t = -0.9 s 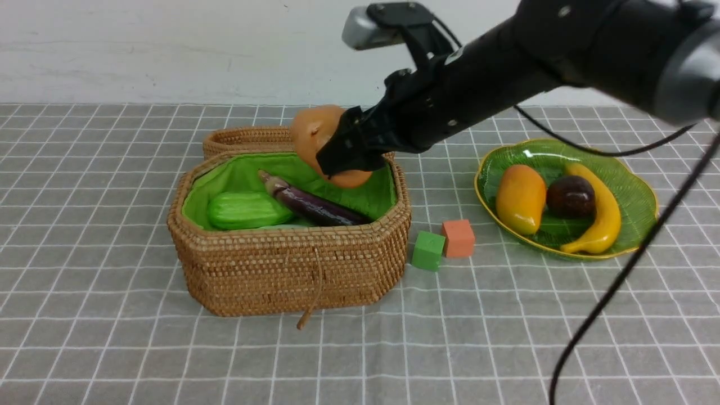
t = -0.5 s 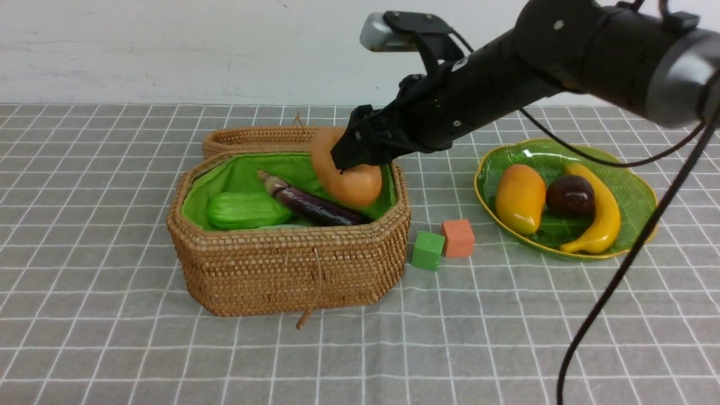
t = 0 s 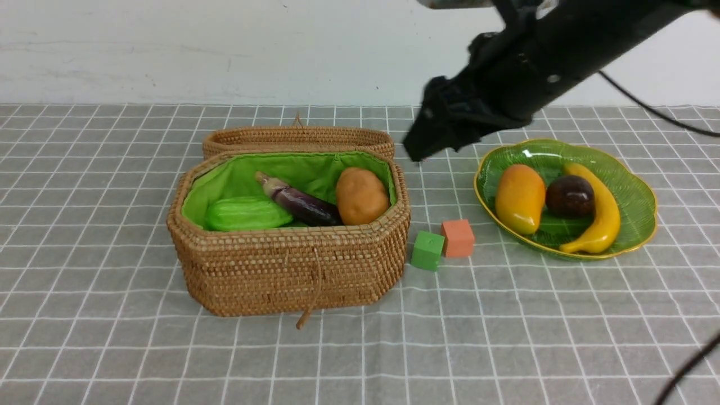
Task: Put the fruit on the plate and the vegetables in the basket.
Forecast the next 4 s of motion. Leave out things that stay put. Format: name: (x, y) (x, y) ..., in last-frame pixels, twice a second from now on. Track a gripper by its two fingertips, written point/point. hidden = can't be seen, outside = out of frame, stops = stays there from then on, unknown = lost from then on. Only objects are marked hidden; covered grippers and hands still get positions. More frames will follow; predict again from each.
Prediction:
robot's right gripper: (417, 149)/(452, 138) (596, 202)/(596, 202) (650, 278)/(650, 278) outside outside outside stops

